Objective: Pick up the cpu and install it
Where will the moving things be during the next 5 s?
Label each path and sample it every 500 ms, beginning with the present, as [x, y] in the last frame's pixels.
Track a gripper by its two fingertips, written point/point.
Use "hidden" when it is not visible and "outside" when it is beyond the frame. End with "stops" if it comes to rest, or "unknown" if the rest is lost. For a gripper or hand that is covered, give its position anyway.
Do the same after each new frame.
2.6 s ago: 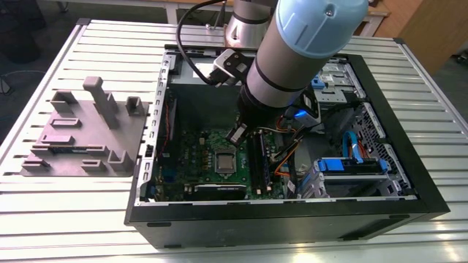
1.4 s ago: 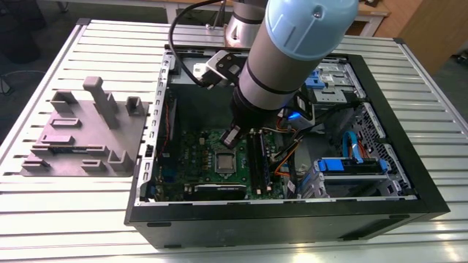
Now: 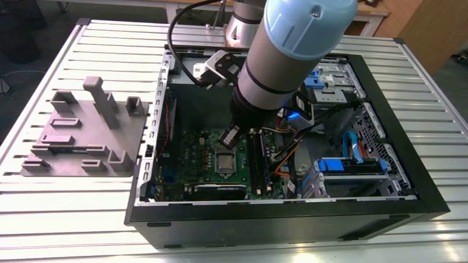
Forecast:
gripper: [237, 141]/[237, 141] [237, 140]/[237, 140] [237, 140]/[237, 140] [237, 140]/[237, 140] [239, 140]/[239, 140] [244, 140]/[244, 140] [248, 140]/[248, 140] [250, 139]/[250, 139] [251, 136]/[251, 136] [252, 133]/[252, 133] [251, 130]/[251, 130]

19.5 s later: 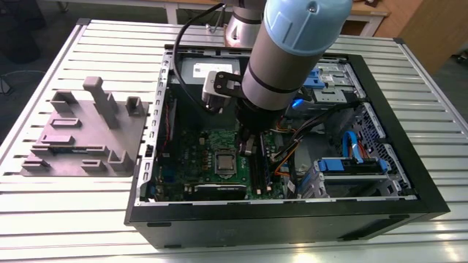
gripper: [243, 149]/[243, 149] [243, 151]/[243, 151] [243, 153]/[243, 154] [243, 156]/[243, 156] [243, 158]/[243, 158] [243, 159]/[243, 160] [243, 161]/[243, 161] [243, 164]/[243, 164] stops

